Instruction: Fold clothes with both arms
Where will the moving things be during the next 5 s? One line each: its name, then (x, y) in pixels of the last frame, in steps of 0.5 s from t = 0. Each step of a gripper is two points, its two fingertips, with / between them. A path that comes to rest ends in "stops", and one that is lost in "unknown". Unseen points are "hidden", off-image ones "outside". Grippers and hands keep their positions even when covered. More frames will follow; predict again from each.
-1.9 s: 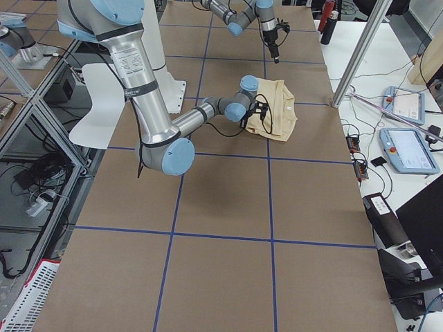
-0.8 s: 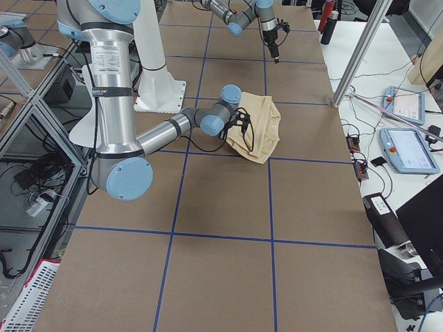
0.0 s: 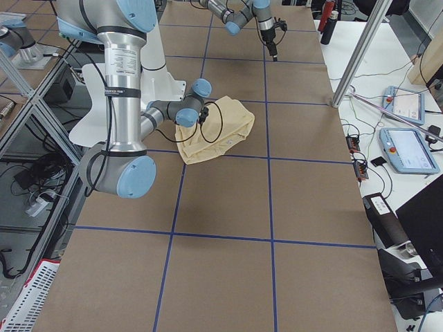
pale yellow shirt: (215, 129) (201, 129) stops
robot's left gripper: (272, 56)/(275, 61) (270, 54)/(273, 59) (266, 57)/(268, 62) (243, 68)/(245, 71) (217, 82)/(219, 85) (212, 91)/(214, 95) (213, 95)/(214, 99) (213, 97)/(215, 100) (214, 98)/(215, 102) stops
robot's right gripper: (175, 121)/(175, 121) (159, 120)/(159, 120) (179, 113)/(174, 122) (213, 103)/(207, 118) (234, 104)/(233, 120) (240, 103)/(240, 119) stops

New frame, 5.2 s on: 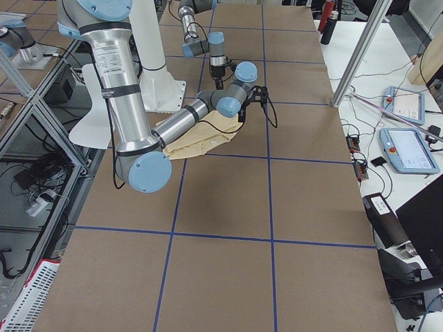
pale yellow shirt: (203, 128) (216, 122) (229, 116) (241, 111) (249, 108) (251, 107) stops
robot's left gripper: (220, 99)/(220, 99) (237, 91)/(237, 91) (250, 89)/(250, 89) (266, 87)/(267, 87) (278, 87)/(279, 87) (283, 86)/(283, 86) (285, 79)/(288, 81) (274, 62)/(277, 66) (268, 56)/(270, 60) stops
robot's right gripper: (241, 104)/(240, 120) (242, 104)/(241, 120) (243, 104)/(242, 120) (243, 103)/(242, 120) (243, 103)/(242, 120) (243, 103)/(242, 120) (245, 102)/(244, 119) (244, 99)/(246, 113) (238, 93)/(240, 105) (230, 100)/(233, 110) (222, 103)/(224, 111)

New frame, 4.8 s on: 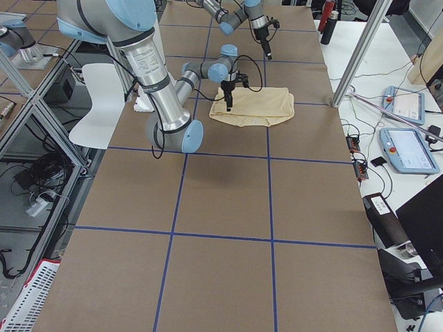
robot's right gripper: (226, 102)/(228, 111) (219, 105)/(222, 113) (219, 108)/(221, 116) (219, 114)/(222, 122) (219, 114)/(222, 122) (221, 107)/(224, 116) (224, 107)/(227, 113) (226, 109)/(228, 114) (226, 109)/(228, 112) (227, 111)/(227, 111) (224, 116)/(224, 116)

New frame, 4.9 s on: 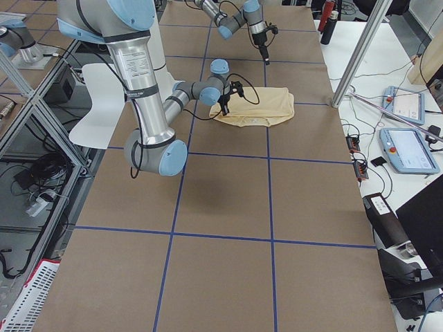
robot's right gripper: (225, 114)/(225, 114) (221, 118)/(221, 118) (222, 112)/(224, 120) (237, 106)/(241, 117) (253, 112)/(258, 122) (259, 112)/(265, 122) (262, 116)/(267, 126) (266, 120)/(272, 130) (269, 124)/(276, 135) (266, 115)/(273, 126) (267, 111)/(272, 123)

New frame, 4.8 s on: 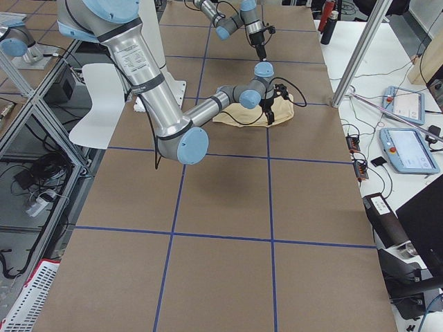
robot's left gripper: (263, 64)/(265, 66) (262, 63)/(264, 64) (262, 62)/(264, 63) (262, 61)/(264, 62) (262, 61)/(264, 62) (249, 64)/(252, 65) (227, 73)/(230, 73) (220, 78)/(224, 80) (218, 82)/(223, 86) (216, 86)/(220, 90) (216, 88)/(219, 92)
robot's right gripper: (264, 112)/(270, 124) (274, 108)/(279, 120) (280, 112)/(286, 123) (284, 120)/(290, 131) (287, 122)/(293, 132) (277, 116)/(282, 129) (260, 118)/(262, 132) (247, 121)/(248, 135) (241, 120)/(242, 135) stops

